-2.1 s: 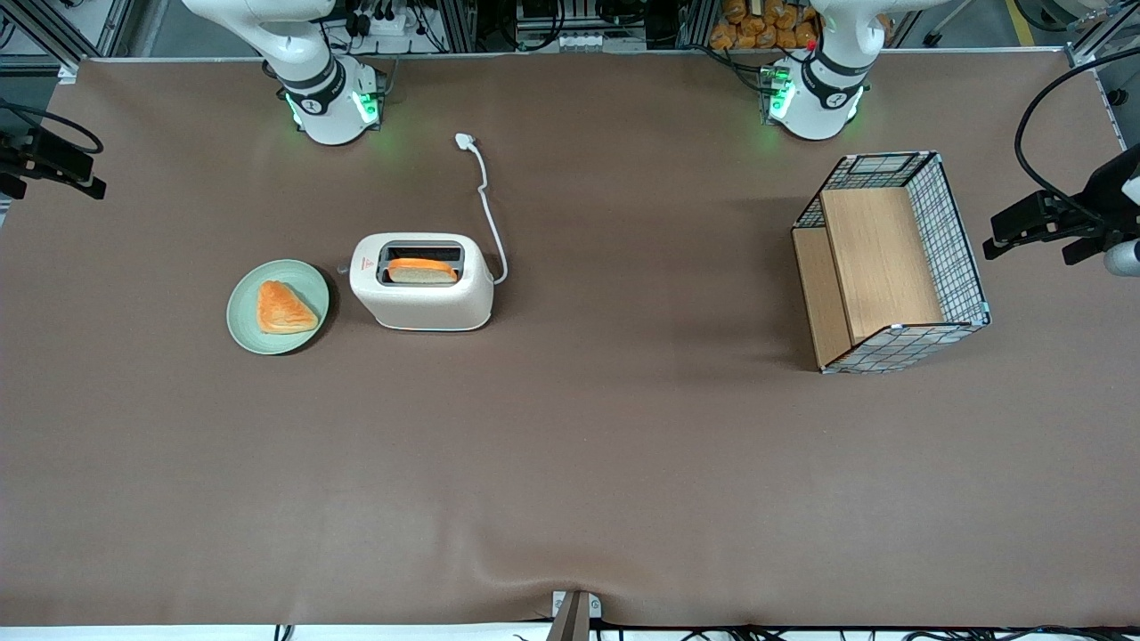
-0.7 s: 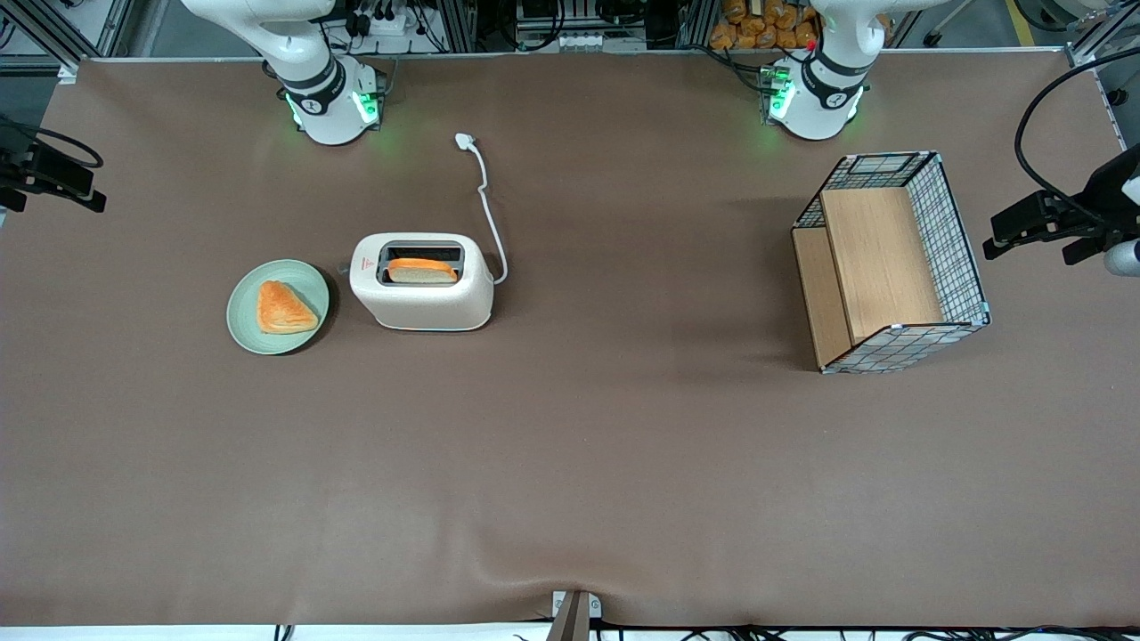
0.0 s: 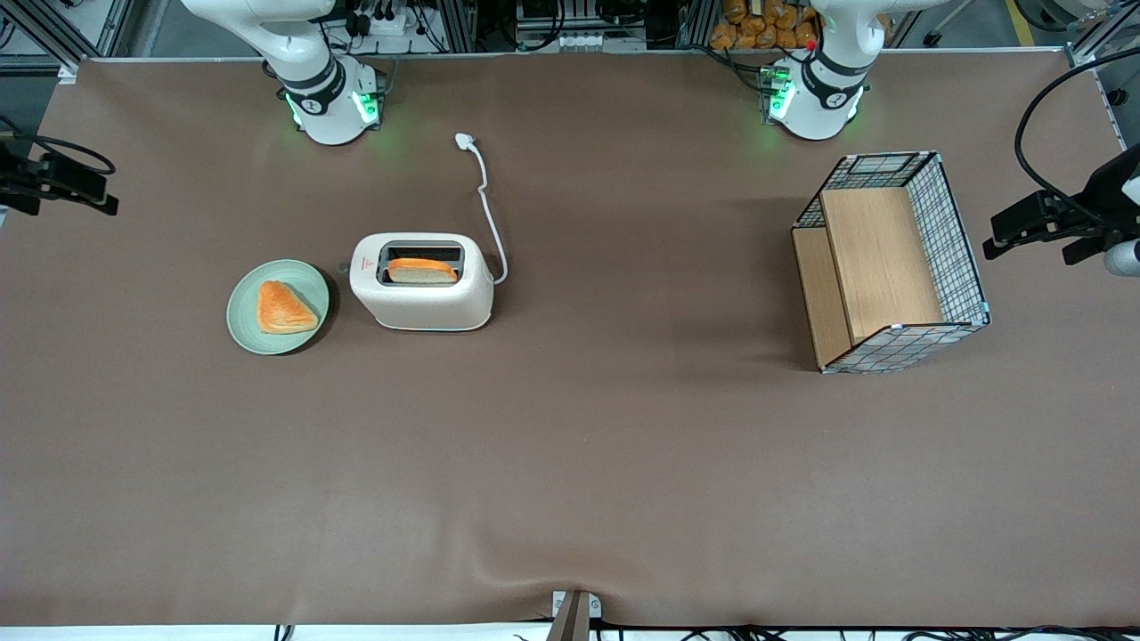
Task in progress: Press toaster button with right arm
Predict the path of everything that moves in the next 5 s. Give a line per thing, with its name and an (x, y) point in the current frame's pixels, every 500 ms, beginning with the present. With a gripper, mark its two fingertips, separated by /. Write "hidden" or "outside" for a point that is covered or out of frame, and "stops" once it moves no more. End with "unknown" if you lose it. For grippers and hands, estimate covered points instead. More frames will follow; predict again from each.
gripper: (43, 208)/(115, 208) (59, 191)/(131, 187) (92, 220)/(164, 213) (138, 222)/(203, 214) (185, 218)/(232, 212) (229, 238)/(273, 230) (270, 239)/(274, 238) (313, 253)/(314, 253) (318, 263)/(318, 262) stops

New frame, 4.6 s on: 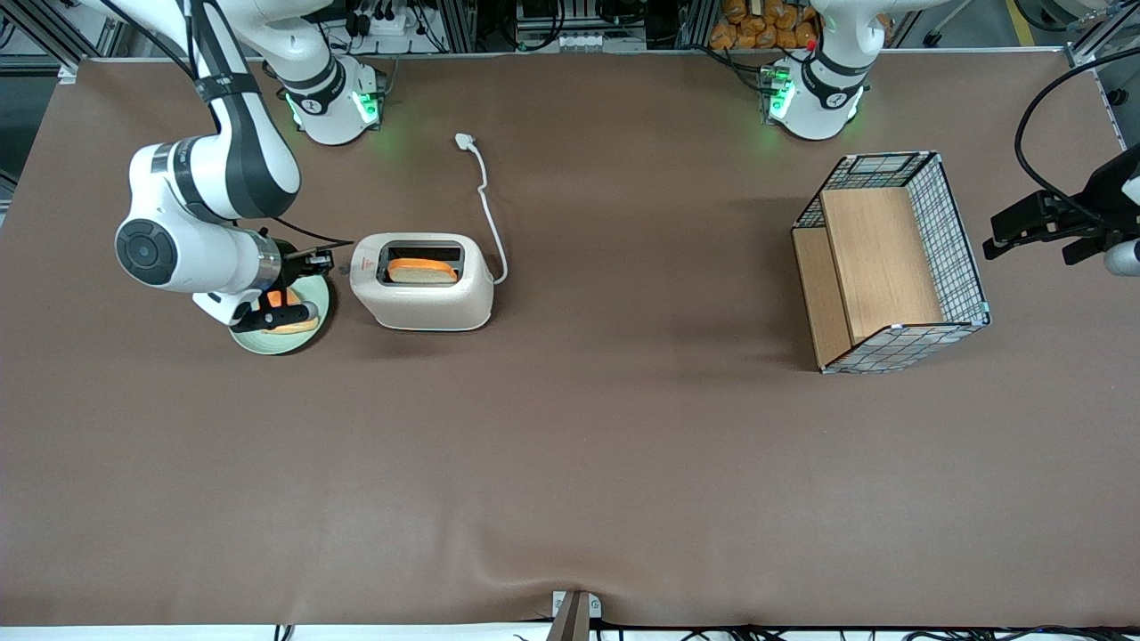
gripper: (323, 269)/(323, 269) (323, 269)/(324, 269) (323, 271)/(323, 270) (329, 270)/(329, 270) (329, 268)/(329, 268) (337, 266)/(338, 266) (338, 264)/(339, 264) (347, 265)/(347, 265) (350, 269)/(351, 269) stops

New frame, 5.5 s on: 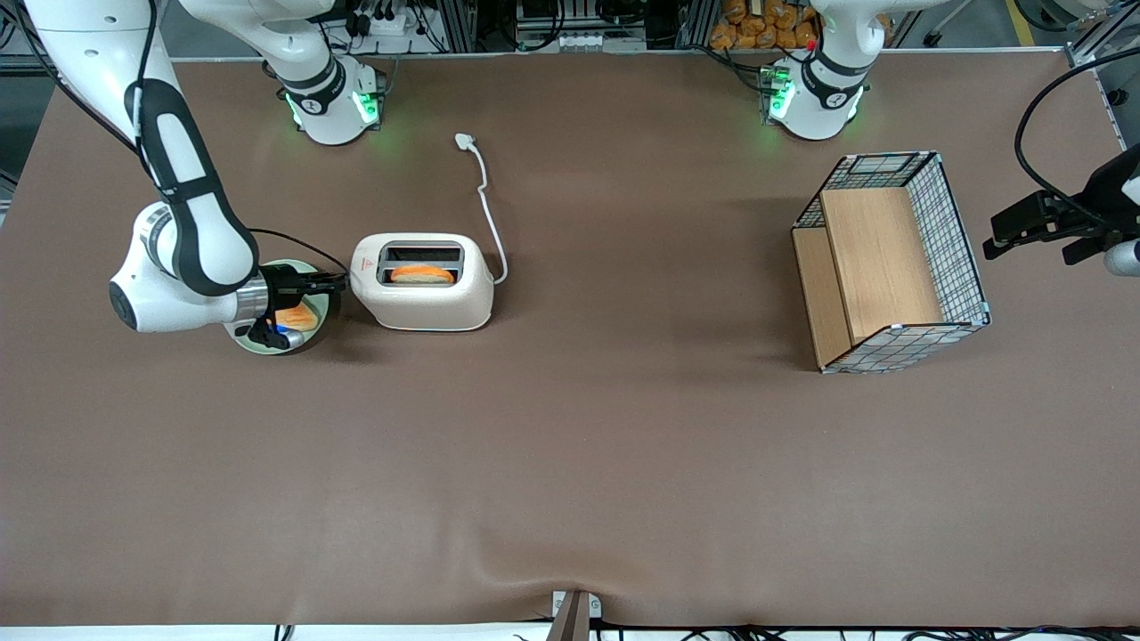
gripper: (356, 277)/(356, 277) (356, 277)/(356, 277) (356, 281)/(356, 281) (334, 295)/(334, 295) (283, 302)/(295, 300) (187, 309)/(237, 298) (111, 276)/(173, 261) (21, 214)/(95, 203) (28, 198)/(99, 194) (29, 203)/(99, 205) (29, 206)/(100, 208)

